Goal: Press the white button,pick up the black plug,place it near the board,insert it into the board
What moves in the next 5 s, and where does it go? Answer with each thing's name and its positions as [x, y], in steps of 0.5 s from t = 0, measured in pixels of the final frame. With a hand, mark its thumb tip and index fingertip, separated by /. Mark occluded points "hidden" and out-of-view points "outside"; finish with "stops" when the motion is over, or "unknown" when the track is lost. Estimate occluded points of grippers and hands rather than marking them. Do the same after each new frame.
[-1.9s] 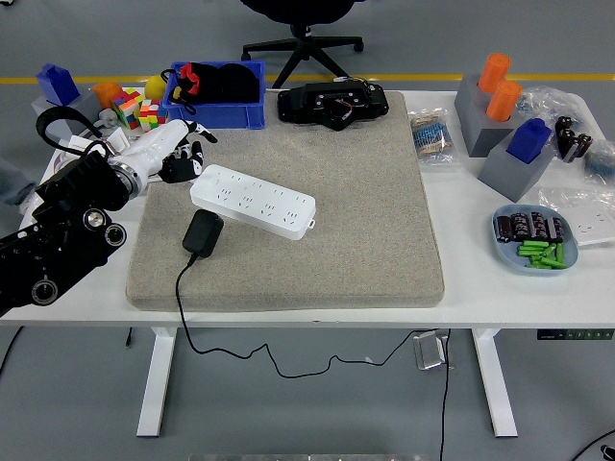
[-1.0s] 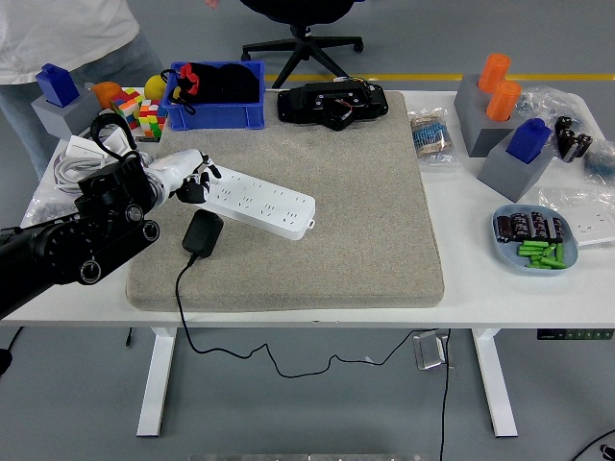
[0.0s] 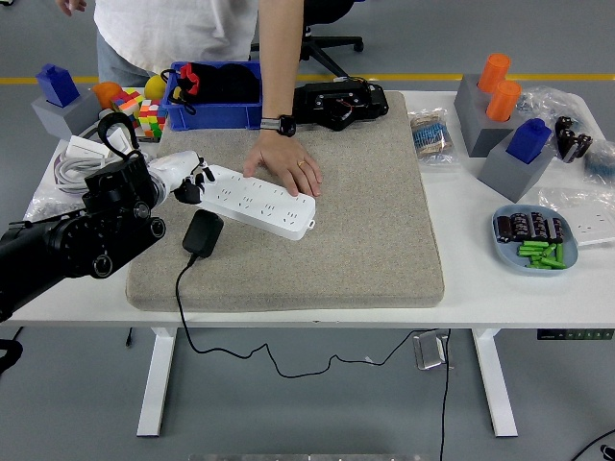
left robot hand: [200, 175]/[213, 180] [198, 176]/[211, 181] [199, 167]/[213, 172] [195, 152]/[207, 144] [216, 196]/[207, 152] [231, 228]/[205, 173] [218, 248]/[200, 190] [219, 255]/[208, 199] [225, 251]/[213, 204] [222, 244]/[212, 211] [220, 246]/[211, 216]
right robot hand: [602, 446]/[612, 456] [601, 446]/[612, 457] [599, 448]/[607, 458] [598, 450]/[594, 458] stops
human hand on the left: [83, 10]/[70, 15] [88, 21]/[77, 28] [91, 27]/[81, 34] [96, 33]/[88, 41] [101, 42]/[99, 50] [100, 43]/[98, 51] stops

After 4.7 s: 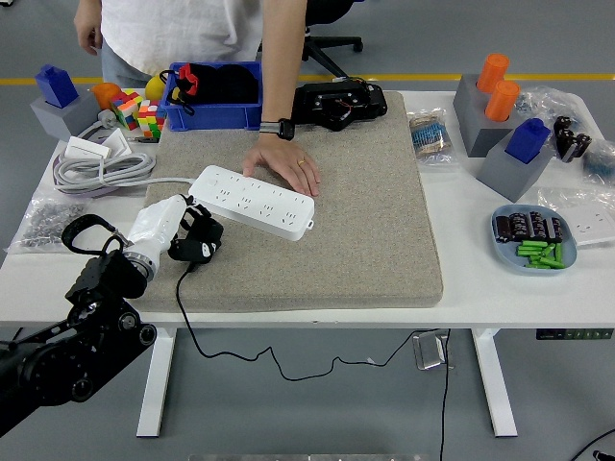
black plug: [203, 238] [204, 239] [205, 239] [209, 213] [217, 190] [223, 189] [218, 192] [212, 195] [211, 197] [211, 199] [212, 201]
left robot hand: [219, 244]/[209, 215] [220, 247]/[211, 216] [221, 246]/[212, 215] [228, 219]/[218, 189] [237, 197]/[227, 166] [242, 197]/[234, 166] [236, 200]/[229, 170] [229, 203]/[223, 173] [229, 204]/[223, 175] [229, 207]/[222, 177] [229, 215]/[222, 177]
human hand on the left: [98, 47]/[96, 55] [102, 48]/[100, 56] [105, 72]/[97, 85] [87, 77]/[98, 89] [76, 81]/[98, 92] stops
human hand on the right: [247, 176]/[300, 193] [247, 176]/[300, 193] [250, 176]/[302, 193] [251, 175]/[304, 193] [253, 176]/[306, 194] [256, 179]/[311, 199] stops

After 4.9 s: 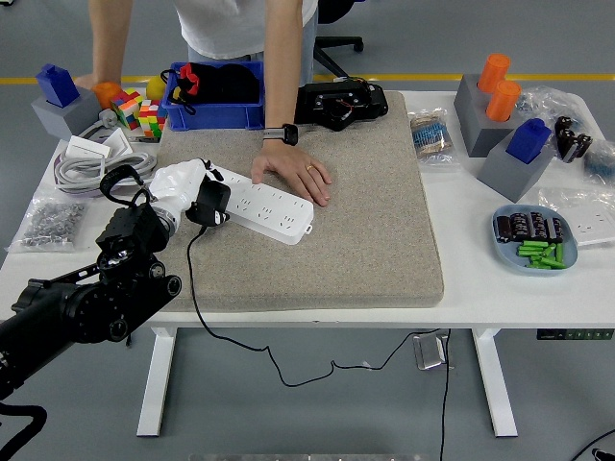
black plug: [212, 202] [213, 200] [213, 200] [213, 200] [213, 200] [213, 200] [215, 197] [217, 195] [217, 192] stops
left robot hand: [228, 216]/[222, 180] [235, 212]/[224, 167] [246, 201]/[231, 149] [249, 195]/[232, 142] [235, 209]/[218, 164] [234, 223]/[211, 183] [237, 221]/[215, 181] [241, 217]/[217, 178] [246, 211]/[217, 173] [245, 207]/[218, 171] [249, 211]/[230, 174]

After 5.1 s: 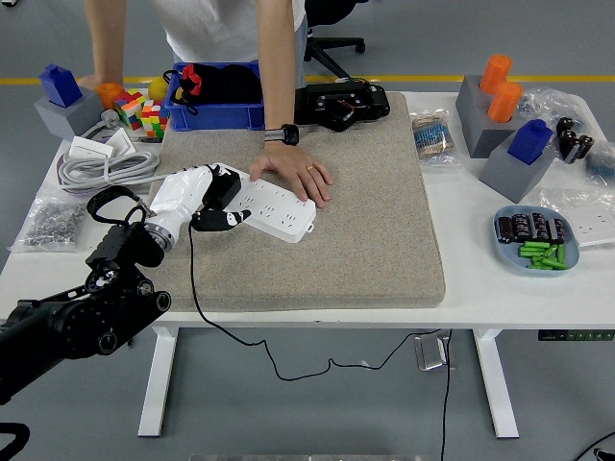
left robot hand: [250, 212]/[234, 175] [228, 185]/[218, 150] [158, 150]/[135, 125] [105, 122]/[75, 103] [81, 112]/[50, 93] [85, 128]/[56, 109] [83, 134]/[55, 116] [84, 146]/[57, 129] [87, 155]/[61, 138] [92, 164]/[67, 146] [93, 169]/[69, 152]
right robot hand: [595, 449]/[594, 458] [593, 450]/[593, 459] [594, 450]/[594, 459] [596, 446]/[602, 457] [600, 443]/[611, 456] [603, 451]/[613, 459] outside outside outside outside outside
human hand on the left: [77, 81]/[98, 92] [76, 80]/[97, 92] [71, 27]/[69, 38] outside outside outside outside outside outside outside outside

